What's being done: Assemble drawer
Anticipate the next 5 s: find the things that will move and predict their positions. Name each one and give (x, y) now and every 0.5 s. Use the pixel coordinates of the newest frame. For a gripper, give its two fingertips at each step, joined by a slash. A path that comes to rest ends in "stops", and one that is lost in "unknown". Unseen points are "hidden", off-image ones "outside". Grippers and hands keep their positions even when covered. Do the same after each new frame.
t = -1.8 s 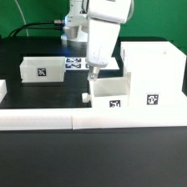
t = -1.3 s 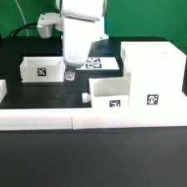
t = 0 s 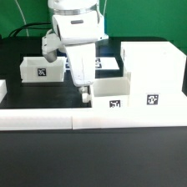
white drawer with knob: (110, 94) (120, 94) (124, 94) (124, 94) (127, 94) (133, 94) (140, 94) (142, 93) stops
robot gripper: (84, 92)/(86, 80) (96, 91)/(97, 80) (96, 91)/(97, 79) (90, 94)/(90, 81) (92, 96)/(91, 83) (99, 96)/(97, 83) (107, 96)/(104, 83) (101, 91)/(101, 78) (86, 83)/(90, 70) (72, 75)/(79, 62) (63, 67)/(79, 57)

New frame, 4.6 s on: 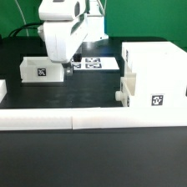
white drawer with knob: (43, 70) (43, 70) (43, 70) (43, 70) (43, 70) (43, 70) (43, 69) (44, 69) (45, 69) (49, 68) (51, 68)
robot gripper: (69, 73)/(77, 60) (61, 66)/(80, 57) (54, 59)/(82, 53) (51, 57)/(82, 53) (49, 59)/(78, 54) (48, 59)/(78, 55) (52, 63)/(81, 62) (54, 67)/(82, 66) (57, 68)/(80, 67) (66, 67)/(72, 67) (66, 67)/(71, 67)

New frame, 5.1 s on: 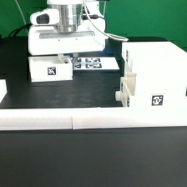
white drawer with knob: (51, 68) (56, 65) (70, 57) (70, 59) (71, 61) (74, 64) (77, 67) (79, 70) (81, 72) (84, 74) (88, 73)
robot gripper: (67, 67)/(71, 67) (73, 63)/(77, 63) (87, 53)/(91, 52) (82, 56)/(87, 54) (77, 58)/(82, 57) (74, 60)/(78, 58) (73, 63)/(75, 61) (74, 66)/(75, 63) (75, 68)/(76, 66) (77, 70)/(78, 67) (81, 69)/(81, 67)

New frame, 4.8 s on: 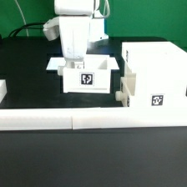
white drawer with knob: (86, 74) (91, 72) (94, 74) (96, 74) (97, 74) (101, 73) (102, 73) (102, 74) (104, 75) (106, 75) (108, 75)
robot gripper: (79, 70)/(80, 67) (83, 68)/(83, 66) (85, 70)/(85, 67) (86, 70)/(86, 68) (87, 70)/(87, 68) (90, 69)/(90, 67) (91, 69)/(91, 66) (91, 70)/(91, 68) (93, 71)/(93, 69) (95, 71)/(96, 69) (97, 71)/(97, 69)

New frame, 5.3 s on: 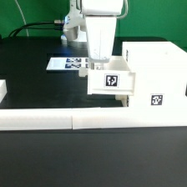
white drawer with knob: (110, 75) (110, 75) (115, 76) (117, 76) (121, 76) (121, 76) (121, 76) (121, 76) (121, 76) (125, 76) (134, 76)
robot gripper: (99, 71)/(99, 69) (99, 71)/(99, 69) (104, 72)/(104, 69) (105, 72)/(105, 69) (109, 73)/(108, 68) (110, 74)/(108, 65) (107, 68)/(105, 57) (94, 53)/(95, 42) (84, 62)/(86, 51) (79, 74)/(83, 61) (92, 76)/(97, 62)

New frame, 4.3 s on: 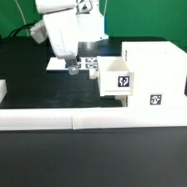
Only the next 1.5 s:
white drawer with knob: (121, 76) (130, 76) (139, 76) (147, 75)
robot gripper: (74, 73)/(78, 60) (87, 75)/(91, 62) (100, 77)/(105, 63) (110, 79)/(117, 64)

